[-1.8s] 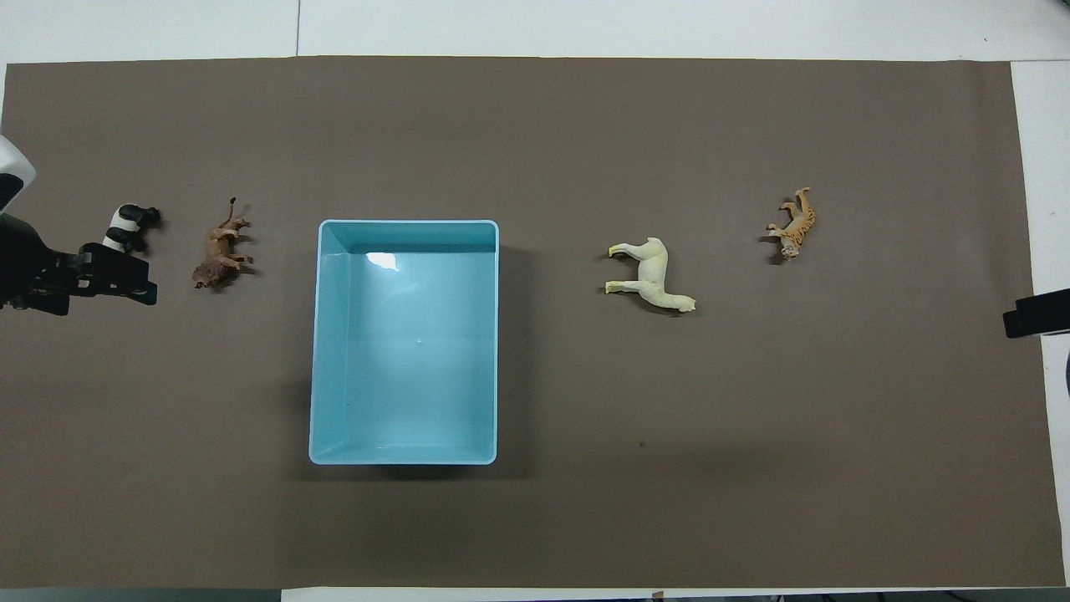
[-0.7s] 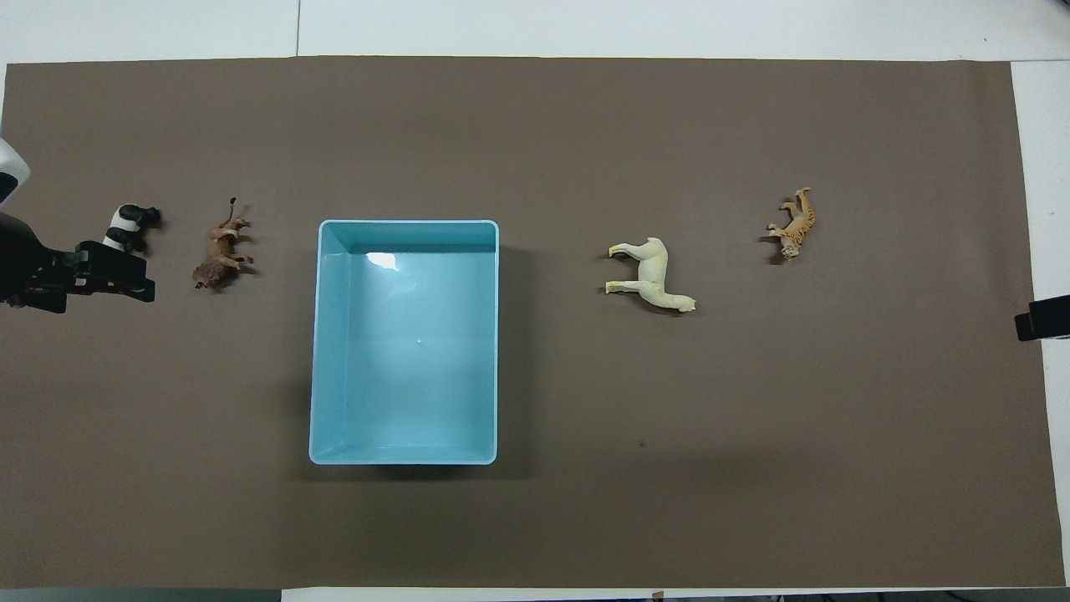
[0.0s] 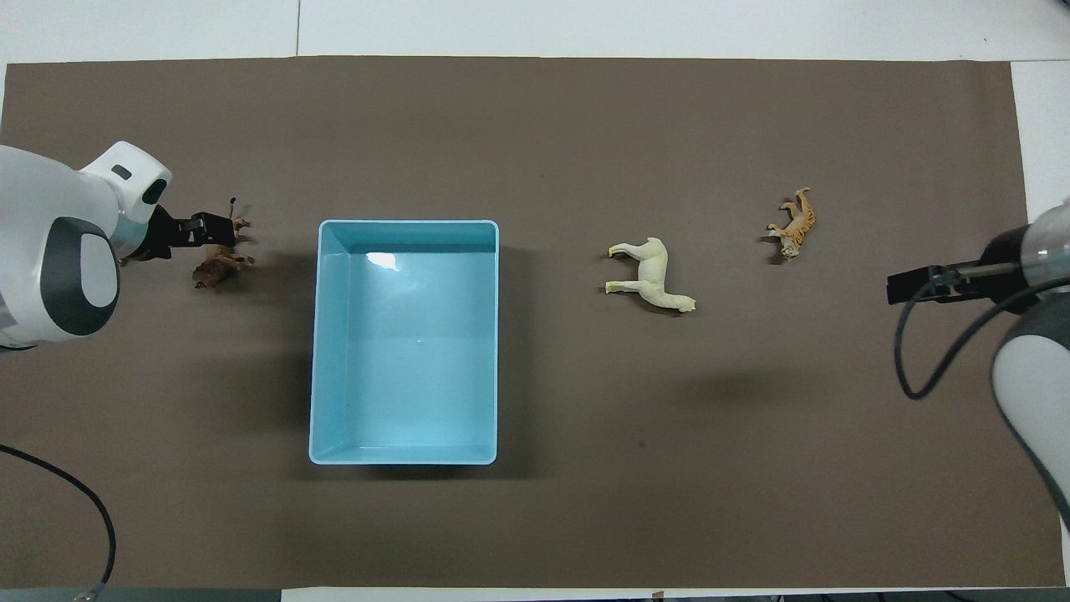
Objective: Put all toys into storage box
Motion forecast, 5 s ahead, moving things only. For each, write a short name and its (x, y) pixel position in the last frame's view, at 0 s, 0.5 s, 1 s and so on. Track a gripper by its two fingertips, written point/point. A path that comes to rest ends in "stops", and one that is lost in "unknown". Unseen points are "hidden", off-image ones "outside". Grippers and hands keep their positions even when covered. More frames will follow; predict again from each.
brown toy lion: (221, 252) (221, 252) (226, 250) (272, 243) (383, 280) (454, 339) stops
black and white toy panda: hidden hidden hidden (127, 234) hidden (127, 234) (127, 234) (127, 234) (132, 237) (164, 231) (218, 227)
orange toy tiger: (794, 224) (794, 224) (794, 224) (794, 224) (794, 224) (794, 224) (794, 224) (794, 224) (794, 224) (780, 215) (760, 202)
robot's left gripper: (226, 237)/(167, 249) (250, 244)/(197, 256) (237, 240)/(218, 244) (286, 215)/(266, 225) (413, 276)/(376, 292) (226, 215)/(161, 225) (147, 231)/(87, 227) (153, 222)/(93, 217) (160, 235)/(118, 231) (193, 219)/(159, 225) (264, 217)/(233, 238)
robot's right gripper: (974, 288)/(892, 294) (884, 266)/(816, 253) (868, 264)/(803, 236) (936, 223)/(871, 190) (924, 219)/(860, 188) (845, 191)/(786, 167) (822, 195)/(768, 173) (818, 221)/(766, 196) (814, 243)/(766, 220) (798, 229)/(780, 220) (762, 199)/(742, 190)

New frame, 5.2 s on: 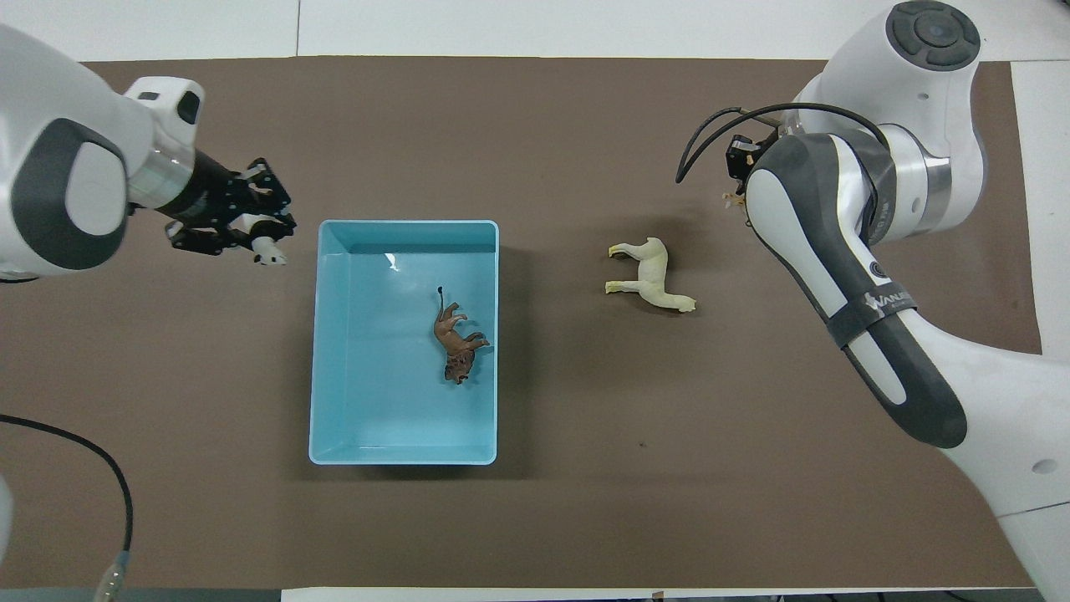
black and white toy panda: (261, 232) (431, 324) (431, 324) hidden hidden (431, 324) (431, 324) (431, 324) (431, 324) (431, 324) hidden
orange toy tiger: (749, 194) (718, 185) (677, 184) hidden hidden (361, 306) stops
cream toy llama: (650, 276) (650, 276) (650, 276) (650, 276) (650, 276) (650, 276) (650, 276) (650, 276) (650, 276) (647, 275) (496, 293)
robot's left gripper: (345, 232)/(314, 255) (430, 271)/(380, 307) (265, 260)/(193, 294) (166, 286)/(85, 303) (155, 276)/(71, 285) (155, 299)/(72, 305) (162, 303)/(78, 307) (169, 298)/(85, 300) (176, 297)/(94, 297) (177, 297)/(95, 297) (170, 291)/(87, 291)
robot's right gripper: (755, 194)/(734, 185) (734, 187)/(712, 176) (569, 226)/(544, 215) (385, 291)/(360, 285) (414, 302)/(375, 292) (508, 257)/(438, 227) (644, 238)/(580, 220) (674, 263)/(615, 255) (673, 272)/(622, 267) (653, 268)/(628, 266) (513, 272)/(480, 264)

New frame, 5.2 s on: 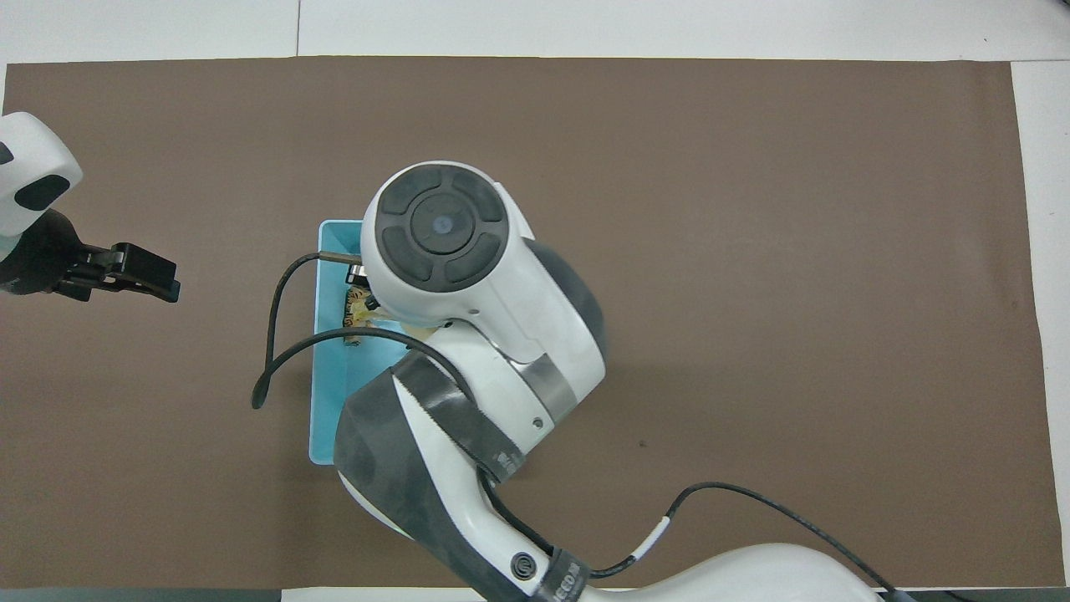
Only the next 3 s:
robot's right gripper: (442, 294)/(408, 287) (417, 307)/(372, 296) (474, 275)/(396, 248) (722, 137)/(642, 111) (963, 132)/(882, 125) outside/(998, 219) outside/(983, 267)

